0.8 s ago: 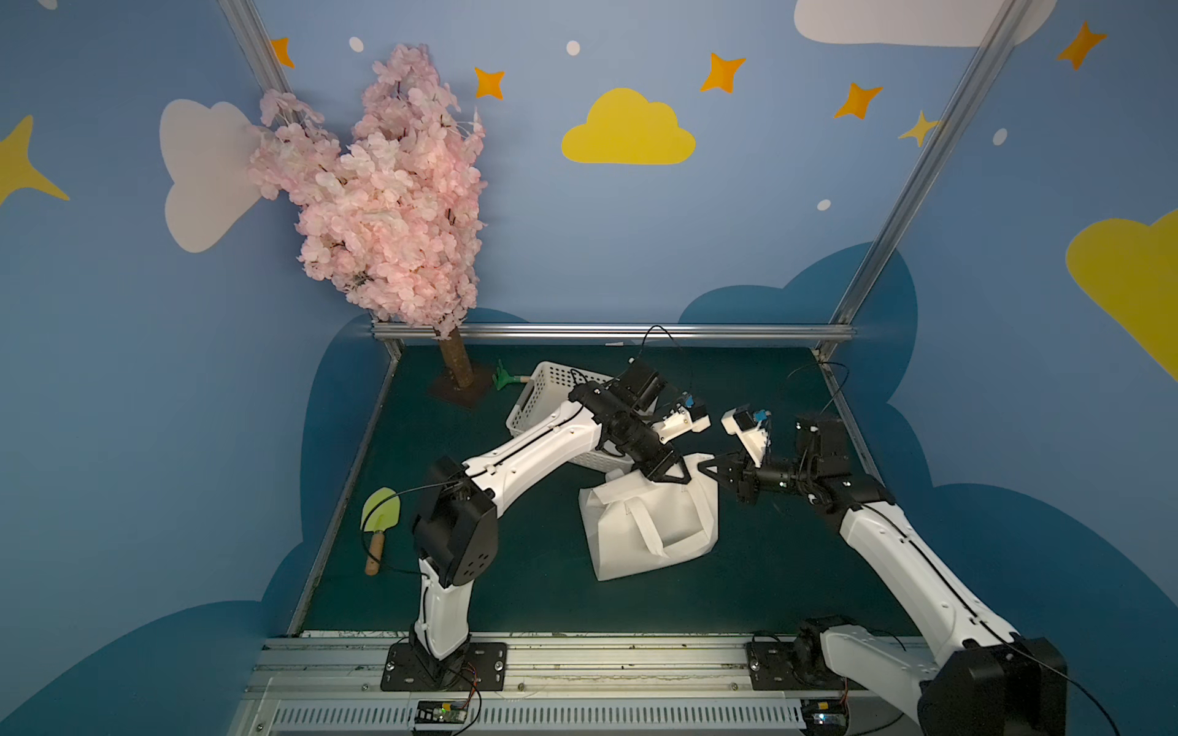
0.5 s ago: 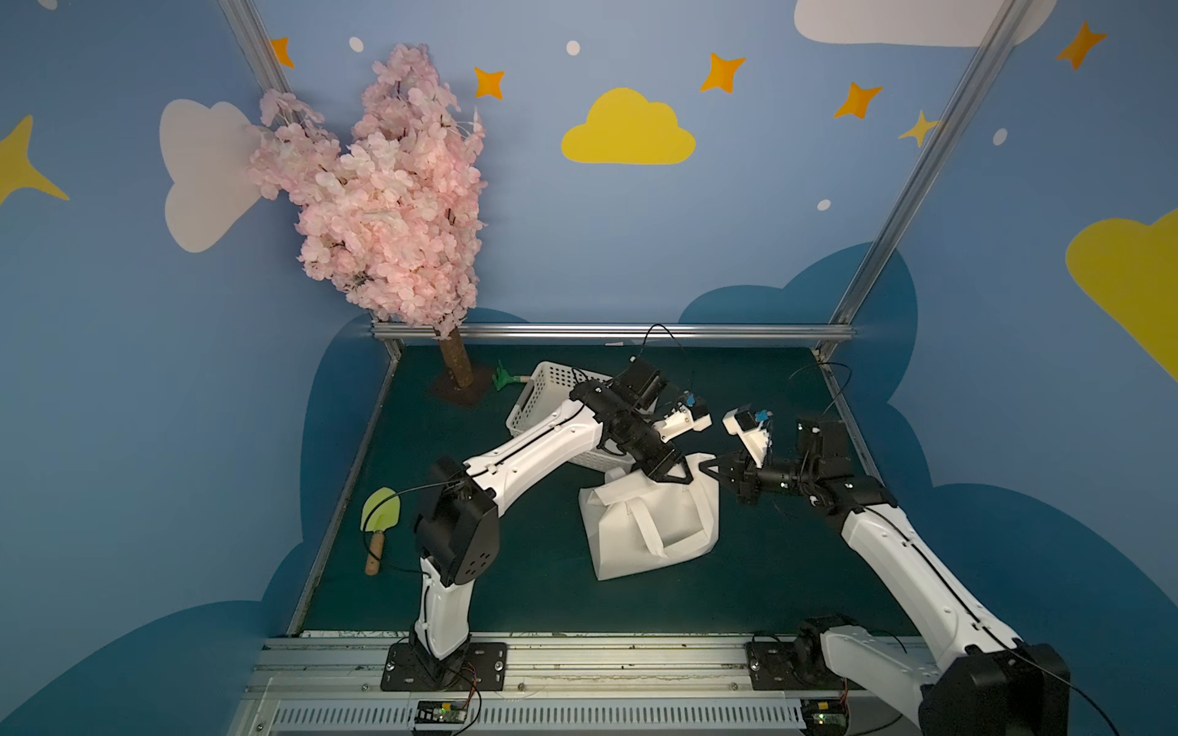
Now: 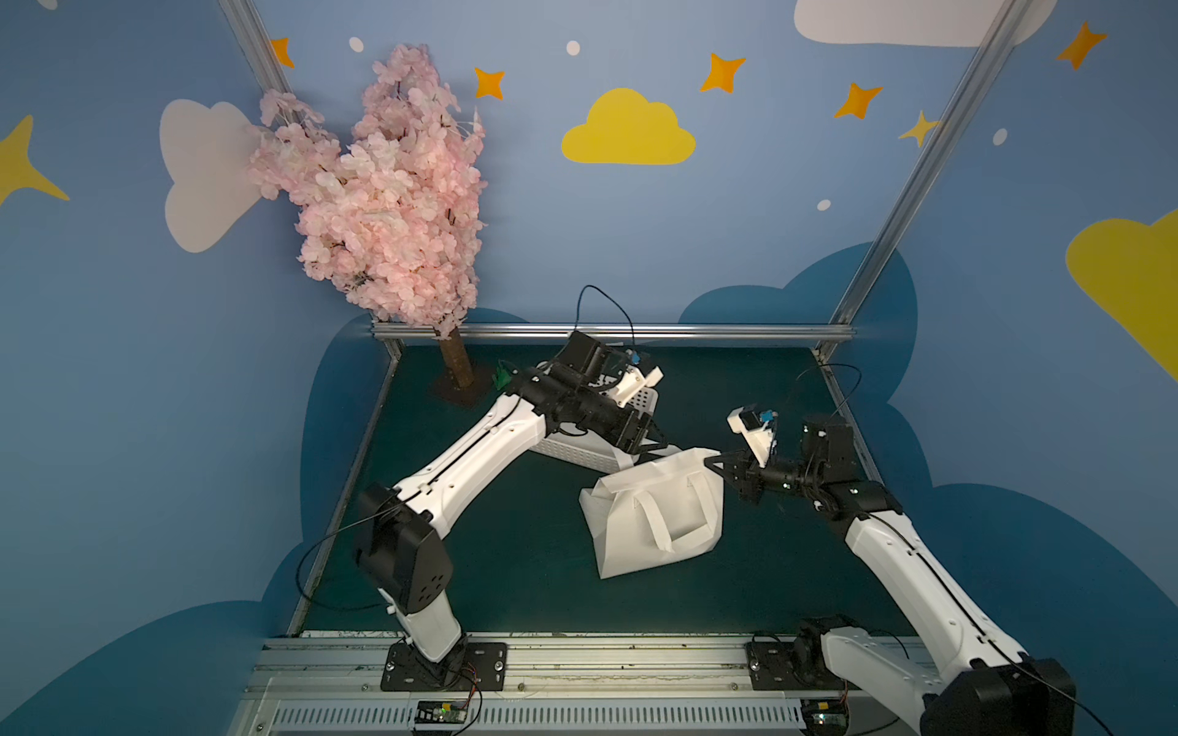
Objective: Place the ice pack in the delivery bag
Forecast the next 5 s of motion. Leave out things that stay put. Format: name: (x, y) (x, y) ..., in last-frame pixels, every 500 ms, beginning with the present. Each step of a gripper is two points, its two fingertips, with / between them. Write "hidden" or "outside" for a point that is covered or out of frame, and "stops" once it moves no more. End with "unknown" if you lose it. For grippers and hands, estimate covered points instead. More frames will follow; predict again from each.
robot's left gripper: (645, 430)/(667, 444) (595, 465)/(624, 485) (596, 483)/(624, 508) (606, 489)/(618, 497) (610, 499)/(610, 500) (612, 500)/(612, 500) (616, 504)/(617, 504) (618, 505)/(618, 506) (618, 505)/(619, 506) (618, 507)/(618, 508) (605, 507)/(616, 523)
robot's right gripper: (706, 461)/(707, 461) (705, 459)/(705, 459) (703, 458)/(703, 458) (702, 458)/(703, 457) (702, 459)/(702, 458) (705, 455)/(717, 439) (673, 447)/(678, 422) (632, 480)/(631, 457) (621, 494)/(619, 476) (621, 489)/(621, 489) (621, 491)/(621, 490)

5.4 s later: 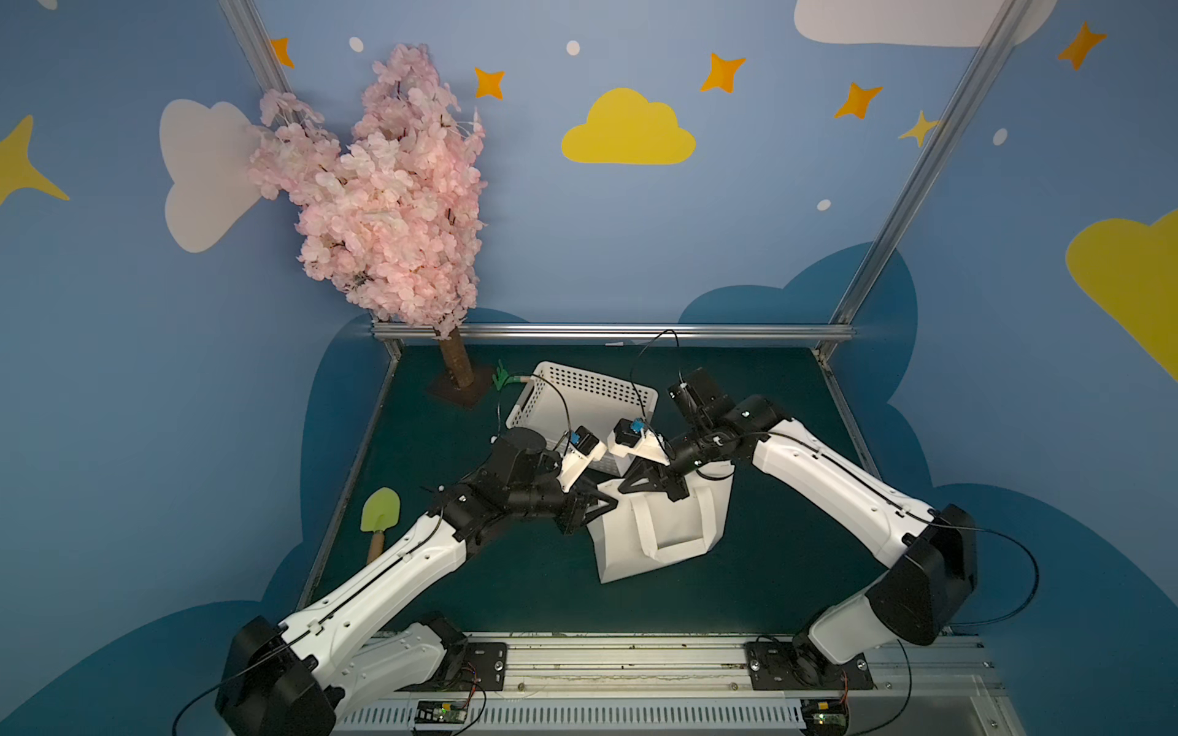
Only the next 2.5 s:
robot's left gripper: (610, 497)/(617, 505) (617, 496)/(617, 497) (616, 497)/(617, 497) (591, 463)/(617, 486) (478, 417)/(526, 412) (440, 471)/(485, 464)
robot's right gripper: (621, 490)/(621, 490) (649, 488)/(650, 471) (655, 482)/(655, 482) (676, 479)/(690, 441) (746, 431)/(794, 423) (759, 456)/(804, 459)

